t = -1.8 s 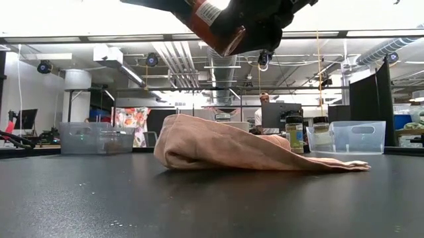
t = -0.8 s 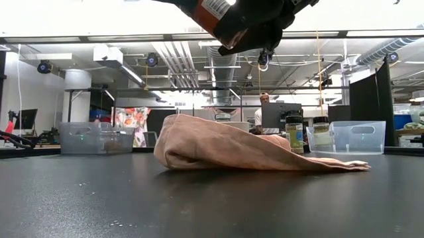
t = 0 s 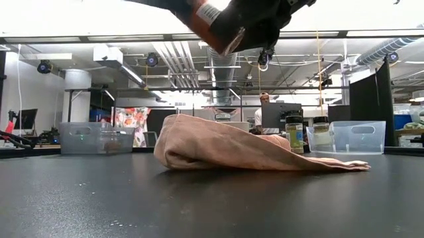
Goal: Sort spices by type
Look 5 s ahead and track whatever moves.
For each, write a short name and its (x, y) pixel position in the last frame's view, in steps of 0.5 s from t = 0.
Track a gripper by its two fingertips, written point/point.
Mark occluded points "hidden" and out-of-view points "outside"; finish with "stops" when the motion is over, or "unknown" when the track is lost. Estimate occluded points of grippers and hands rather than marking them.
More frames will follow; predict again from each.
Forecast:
red spice jar with black lid: (207, 19) (197, 30) (207, 22) (219, 34) (226, 28) (227, 34) (245, 44) (256, 40) (248, 20) (240, 15) (238, 18)
left gripper: (192, 8)/(199, 1) (182, 21)/(188, 11) (192, 13)/(199, 5) (209, 24)/(212, 15) (214, 15)/(218, 8) (213, 11)/(209, 16) (207, 17)/(202, 19) (198, 12)/(194, 10) (203, 3)/(197, 0) (223, 1)/(215, 0) (233, 0)/(225, 1)
right gripper: (211, 30)/(221, 50) (211, 30)/(224, 49) (207, 22)/(225, 42) (202, 26)/(229, 41) (210, 33)/(219, 49) (219, 48)/(222, 59) (241, 61)/(245, 68) (250, 57)/(256, 64) (231, 33)/(238, 42) (221, 26)/(228, 36) (220, 30)/(228, 39)

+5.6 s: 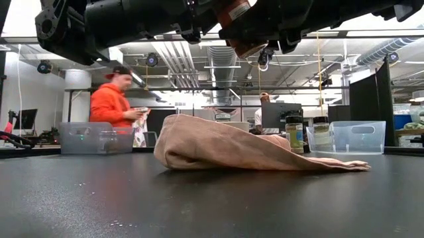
red spice jar with black lid: (238, 21) (240, 23) (241, 26) (238, 30) (212, 35) (188, 34) (184, 29) (185, 23) (187, 27) (188, 31) (189, 32)
left gripper: (235, 0)/(229, 3) (241, 0)/(233, 5) (247, 0)/(237, 7) (247, 4)/(238, 12) (224, 18)/(216, 19) (203, 21)/(201, 24) (197, 8)/(202, 17) (198, 1)/(204, 10) (200, 5)/(205, 15) (200, 8)/(205, 18) (201, 11)/(205, 21)
right gripper: (219, 34)/(227, 43) (220, 35)/(228, 43) (220, 37)/(229, 44) (223, 36)/(233, 44) (240, 22)/(250, 25) outside outside (212, 0)/(219, 0) (190, 0)/(195, 2) (183, 1)/(188, 4) (182, 1)/(187, 7)

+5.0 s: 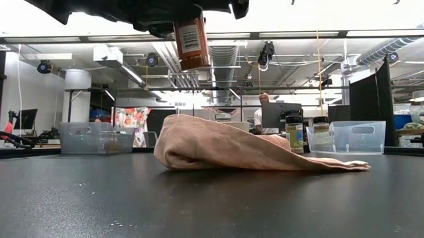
red spice jar with black lid: (189, 32) (210, 35) (230, 37) (250, 40) (262, 37) (261, 33) (260, 35) (280, 42) (305, 52) (302, 49) (269, 58)
left gripper: (201, 11)/(205, 21) (200, 20)/(201, 26) (199, 29)/(198, 31) (197, 38)/(195, 36) (197, 37)/(195, 35) (197, 36)/(195, 34) (197, 36)/(195, 34) (197, 37)/(195, 35) (197, 38)/(194, 36) (201, 28)/(198, 23) (207, 7)/(206, 19)
right gripper: (182, 1)/(187, 7) (198, 7)/(204, 9) (214, 13)/(220, 12) (229, 19)/(237, 15) (247, 15)/(253, 8) (249, 8)/(256, 5) (252, 7)/(258, 9) (273, 16)/(281, 21) (300, 28)/(308, 33) (300, 24)/(310, 33) (264, 25)/(269, 34)

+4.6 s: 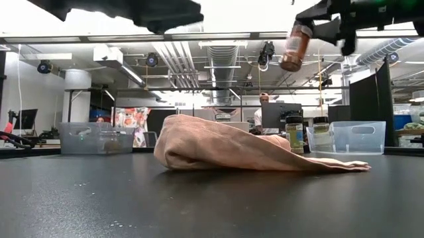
red spice jar with black lid: (297, 44) (262, 61) (246, 53) (230, 45) (213, 36) (213, 38) (193, 35) (171, 31) (162, 27) (154, 22) (148, 20)
left gripper: (203, 18)/(200, 8) (208, 4)/(208, 21) (216, 17)/(213, 28) (223, 31)/(219, 35) (231, 44)/(224, 42) (231, 48)/(224, 45) (210, 44)/(204, 42) (188, 37)/(183, 36) (179, 30)/(177, 33) (170, 22)/(170, 30) (164, 18)/(166, 28)
right gripper: (296, 17)/(306, 29) (256, 26)/(260, 36) (238, 19)/(242, 27) (220, 12)/(225, 19) (202, 5)/(208, 11) (212, 7)/(213, 13) (223, 13)/(225, 16) (226, 18)/(230, 20) (208, 25)/(217, 34) (190, 33)/(203, 47) (179, 37)/(195, 55)

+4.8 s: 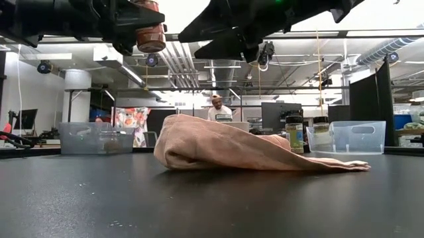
red spice jar with black lid: (148, 20) (148, 20) (150, 13) (167, 10) (176, 11) hidden (181, 17) (181, 19) (179, 25) (175, 37) (178, 35)
left gripper: (164, 18)/(166, 28) (164, 18)/(166, 28) (165, 9)/(167, 21) (188, 2)/(184, 11) (197, 2)/(192, 12) (195, 1)/(192, 11) (185, 2)/(189, 9) (183, 1)/(188, 8) (186, 4)/(186, 12) (185, 17)/(179, 24) (188, 15)/(182, 21)
right gripper: (179, 37)/(195, 55) (178, 37)/(195, 55) (174, 24)/(189, 44) (161, 7)/(176, 28) (156, 16)/(168, 37) (161, 24)/(171, 43) (172, 47)/(184, 52) (177, 56)/(190, 56) (179, 58)/(195, 59) (187, 61)/(206, 65) (214, 62)/(231, 67)

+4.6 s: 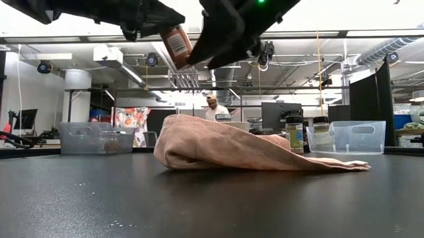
red spice jar with black lid: (174, 39) (179, 34) (184, 29) (192, 39) (204, 69) (217, 99) hidden hidden hidden hidden hidden
left gripper: (184, 20)/(178, 26) (189, 14)/(183, 20) (194, 8)/(188, 13) (200, 3)/(195, 8) (205, 2)/(205, 5) (210, 1)/(216, 2) (188, 19)/(188, 19) (169, 52)/(164, 56) (161, 47)/(155, 55) (152, 38)/(146, 47) (143, 41)/(137, 49)
right gripper: (188, 61)/(209, 67) (220, 62)/(237, 68) (252, 64)/(265, 68) (264, 60)/(274, 65) (247, 50)/(256, 55) (229, 39)/(238, 45) (255, 67)/(262, 66) (260, 81)/(265, 78) (230, 94)/(235, 94) (200, 111)/(208, 113) (184, 130)/(208, 132)

